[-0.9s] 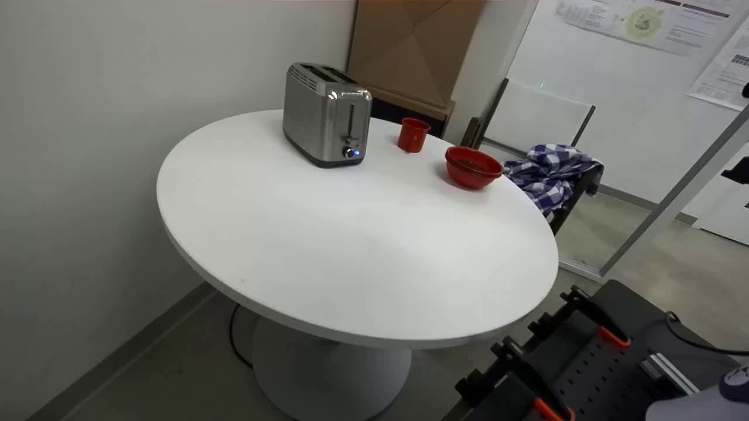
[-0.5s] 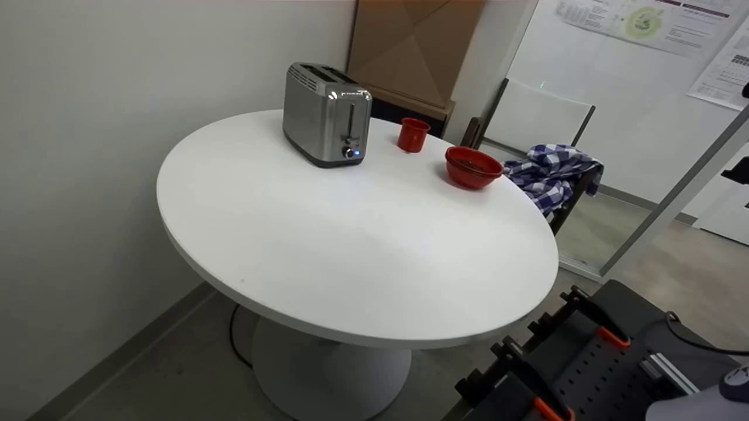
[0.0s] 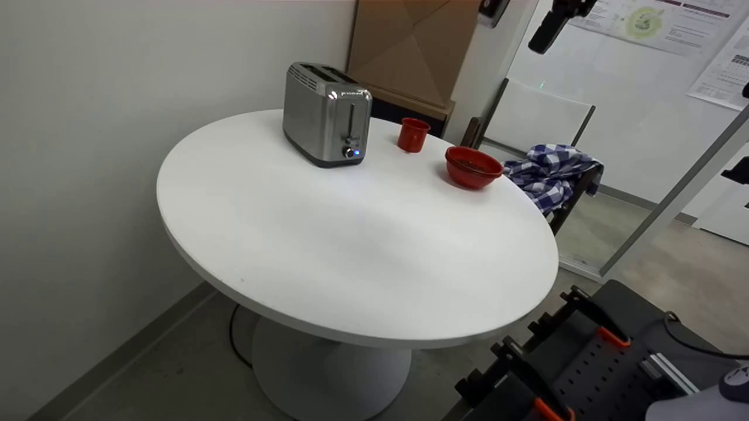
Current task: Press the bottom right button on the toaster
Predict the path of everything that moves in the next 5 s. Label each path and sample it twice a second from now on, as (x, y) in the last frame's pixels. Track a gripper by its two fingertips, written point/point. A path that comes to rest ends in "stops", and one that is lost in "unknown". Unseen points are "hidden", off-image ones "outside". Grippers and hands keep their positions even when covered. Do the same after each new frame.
gripper: (533, 47)/(487, 22) (495, 94)/(456, 98) (445, 114)/(412, 126) (430, 132)/(398, 139) (418, 133)/(386, 141) (408, 137)/(376, 146) (406, 151)/(375, 161) (399, 152)/(368, 161) (391, 149)/(360, 157) stops

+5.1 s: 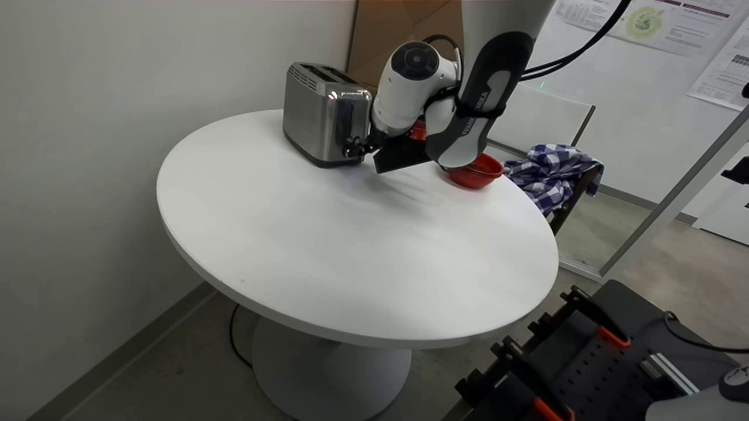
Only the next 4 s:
toaster lever: (350, 141) (350, 141) (351, 131) (353, 116) stops
gripper: (390, 151)/(359, 158) (389, 152)/(359, 159) (389, 151)/(357, 158) (390, 148)/(359, 154) (383, 166)/(349, 168) (392, 178)/(353, 177) (428, 132)/(387, 127) (464, 97)/(426, 94) (463, 101)/(425, 99)

